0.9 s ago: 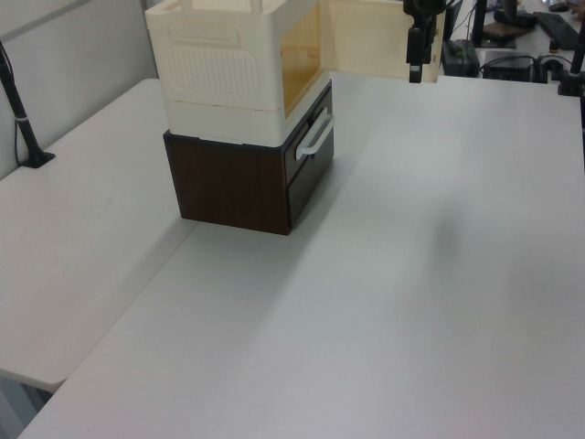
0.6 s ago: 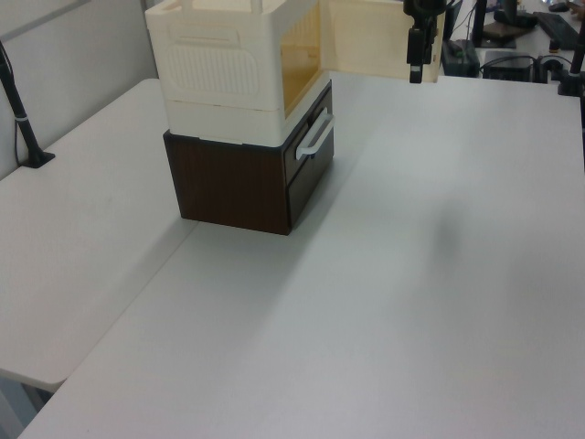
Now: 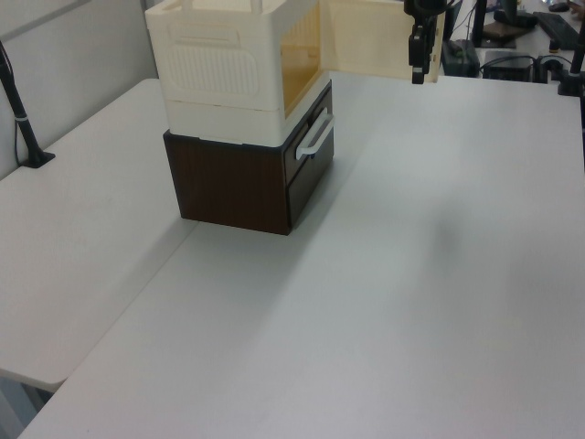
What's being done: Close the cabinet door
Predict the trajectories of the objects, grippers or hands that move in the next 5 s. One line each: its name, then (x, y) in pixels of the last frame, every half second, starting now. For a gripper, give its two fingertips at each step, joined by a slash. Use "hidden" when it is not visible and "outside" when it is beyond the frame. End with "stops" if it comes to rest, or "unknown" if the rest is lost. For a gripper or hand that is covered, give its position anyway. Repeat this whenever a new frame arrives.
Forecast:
cream cabinet door with orange handle: (383, 39) (383, 39) (383, 39) (383, 39) (382, 40) (357, 52) (308, 59) (304, 58) stops
gripper: (423, 74)/(418, 85) (415, 57)/(415, 57) outside outside (418, 9)/(418, 9) (388, 25)/(388, 25) (319, 34)/(319, 35) (314, 40)/(314, 40) (368, 63)/(367, 63) (422, 71)/(422, 71) (431, 64)/(426, 77)

